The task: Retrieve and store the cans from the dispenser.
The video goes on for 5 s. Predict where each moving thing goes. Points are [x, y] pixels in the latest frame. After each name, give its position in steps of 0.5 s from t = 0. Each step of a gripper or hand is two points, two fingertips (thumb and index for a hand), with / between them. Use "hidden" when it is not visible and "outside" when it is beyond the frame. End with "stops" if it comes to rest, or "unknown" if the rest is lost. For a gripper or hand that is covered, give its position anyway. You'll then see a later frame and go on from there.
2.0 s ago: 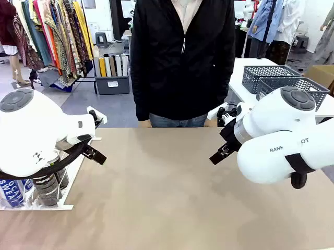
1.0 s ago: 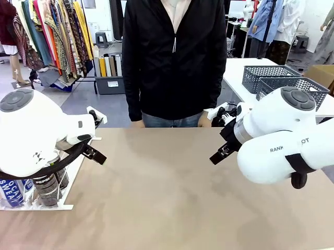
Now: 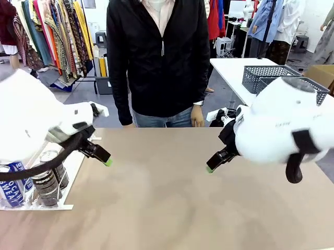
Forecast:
gray perforated plastic basket: [292, 95] [292, 95] [297, 100] [302, 104] [295, 122] [252, 156] [258, 164] stops
hand on the left: [135, 135]/[131, 142] outside outside outside [256, 98]/[262, 108] [214, 118]/[211, 130] [218, 123]/[216, 135] [195, 128]/[192, 138] [171, 133]/[168, 141] outside outside
hand on the right: [193, 126]/[198, 128] [216, 116]/[220, 121] [236, 104]/[243, 107] [256, 93]/[265, 94] [278, 95]/[286, 93] [254, 121]/[262, 121] [261, 129]/[269, 128] [246, 128]/[252, 130] [231, 127]/[235, 132] [219, 128]/[222, 134] [210, 131]/[213, 137]
robot's left gripper: [108, 163]/[91, 155] [43, 111]/[32, 122] outside outside outside outside [4, 153]/outside [6, 153]/outside [8, 168]/outside [17, 183]/outside [21, 179]/outside
robot's right gripper: [228, 163]/[209, 170] [266, 122]/[257, 107] outside outside outside outside stops

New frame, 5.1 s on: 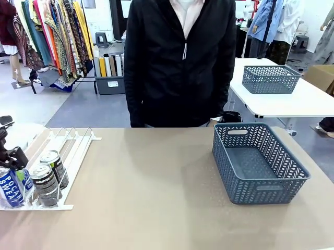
blue Pocari Sweat can: [9, 186] [9, 186] [9, 186] hidden hidden hidden [86, 130] [164, 161] [158, 178] [157, 179] [157, 187]
blue Pocari Sweat can: [18, 173] [18, 173] [17, 174] [13, 181] [10, 185] [9, 187] stops
hand on the right: [208, 131]/[211, 137] [203, 133]/[206, 140] [207, 132]/[210, 138] [209, 131]/[212, 138] [211, 132]/[214, 138] [212, 132]/[215, 138] [211, 131]/[214, 137] [209, 126]/[212, 131] [212, 129]/[216, 135] stops
robot's left gripper: [21, 179]/outside [16, 185]/outside [15, 184]/outside outside outside outside [93, 127]/[76, 127] [170, 164]/[156, 157] [164, 181]/[152, 173] [163, 182]/[150, 174] [167, 182]/[149, 170]

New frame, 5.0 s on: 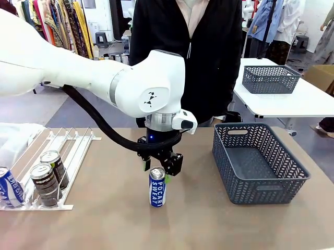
blue Pocari Sweat can: [157, 187] [157, 187] [157, 187] [168, 173] [181, 157] [194, 140] [214, 141] [235, 142] [247, 143] stops
hand on the left: outside outside [158, 113]/[157, 120] [169, 116]/[167, 126] [183, 121]/[179, 133] [197, 125]/[192, 141] [215, 121]/[211, 135] [234, 118]/[230, 130] [210, 113]/[207, 120] [167, 125]/[163, 128] [163, 129]/[160, 132]
hand on the right: [211, 130]/[214, 136] [211, 131]/[214, 137] [210, 131]/[214, 137] [211, 130]/[214, 136] [211, 129]/[214, 135] [211, 128]/[214, 134] outside outside [223, 128]/[227, 134] stops
robot's left gripper: [167, 182]/[149, 170] [170, 180]/[148, 166] [147, 137]/[123, 133] outside outside outside outside outside [0, 152]/outside outside [7, 161]/outside

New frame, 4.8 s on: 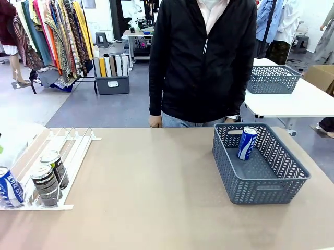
blue Pocari Sweat can: [9, 187] [9, 187] [9, 187] [9, 187] [9, 187] [7, 181] [2, 134] [2, 120] [24, 123] [119, 154] [160, 174]
hand on the left: [161, 128]/[157, 130] [167, 130]/[163, 134] [167, 132]/[163, 138] [159, 133]/[155, 139] [153, 133]/[149, 139] [152, 132]/[148, 139] [152, 132]/[148, 138] [151, 132]/[148, 138] [152, 133]/[148, 139] [152, 133]/[149, 140] outside
hand on the right: [225, 130]/[228, 136] [224, 127]/[227, 133] [222, 127]/[225, 133] [217, 129]/[220, 135] [208, 129]/[211, 135] stops
robot's left gripper: outside [13, 167]/outside [15, 179]/outside [14, 181]/outside [10, 184]/outside [8, 179]/outside outside outside [2, 116]/outside [139, 157]/[126, 151] [164, 178]/[152, 168]

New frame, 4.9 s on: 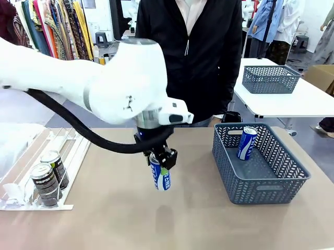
blue Pocari Sweat can: [160, 172] [161, 183] [161, 186] [161, 186] [161, 186] [162, 184] [185, 165] [227, 137] [227, 141] stops
hand on the left: outside outside outside outside outside [170, 158]/[160, 165] [194, 150]/[189, 158] [238, 127]/[232, 137] [211, 122]/[204, 128] [183, 112]/[176, 116] [177, 119]/[172, 123]
hand on the right: [209, 129]/[212, 135] [209, 129]/[212, 135] [210, 129]/[213, 135] [212, 130]/[215, 136] [211, 128]/[214, 134] [211, 126]/[214, 132] [210, 126]/[213, 131] [213, 126]/[217, 131] [217, 127]/[220, 133] [221, 127]/[224, 133] [225, 125]/[230, 130]
robot's left gripper: [164, 174]/[152, 165] [164, 187]/[153, 177] [166, 188]/[153, 176] [170, 184]/[152, 167] [146, 135]/[125, 126] [15, 108]/[4, 124] outside outside outside [25, 132]/[3, 145] [43, 161]/[15, 161]

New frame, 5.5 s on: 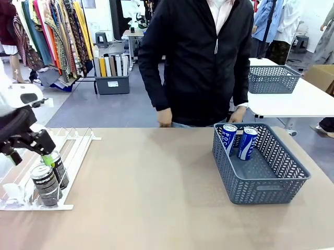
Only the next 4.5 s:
gray perforated plastic basket: [258, 164] [259, 163] [260, 163] [285, 125] [288, 105] [293, 96] stops
blue Pocari Sweat can: [247, 143] [247, 143] [247, 143] [262, 111] [268, 97] [275, 90] [279, 90] stops
blue Pocari Sweat can: [227, 141] [227, 141] [227, 141] [249, 114] [265, 100] [276, 94] [280, 93] stops
black Pepsi can: [46, 185] [46, 185] [46, 185] [46, 185] [43, 180] [28, 157] [22, 141] [39, 138] [94, 143] [176, 159]
black Pepsi can: [55, 170] [55, 170] [55, 170] [55, 170] [55, 171] [49, 180] [45, 186] stops
hand on the left: [171, 127]/[167, 130] [195, 126]/[193, 138] [219, 125]/[218, 145] [249, 106]/[256, 119] [273, 97]/[277, 104] [271, 95]/[275, 100] [211, 120]/[211, 126] [172, 134]/[168, 141] [167, 132]/[163, 139] outside
hand on the right: [230, 122]/[235, 127] [243, 125]/[251, 127] [257, 127]/[268, 127] [260, 98]/[266, 95] [253, 87]/[261, 85] [254, 85]/[259, 80] [235, 110]/[238, 109] [221, 126]/[225, 129] [223, 125]/[227, 128] [224, 125]/[229, 127]
robot's left gripper: [49, 164]/[20, 162] [56, 172]/[28, 171] [57, 179]/[29, 177] [54, 181]/[34, 180] [54, 181]/[35, 180] [30, 148]/[8, 147] [24, 125]/[3, 127] [31, 136]/[10, 137] [103, 132]/[86, 131] [185, 159]/[170, 152]

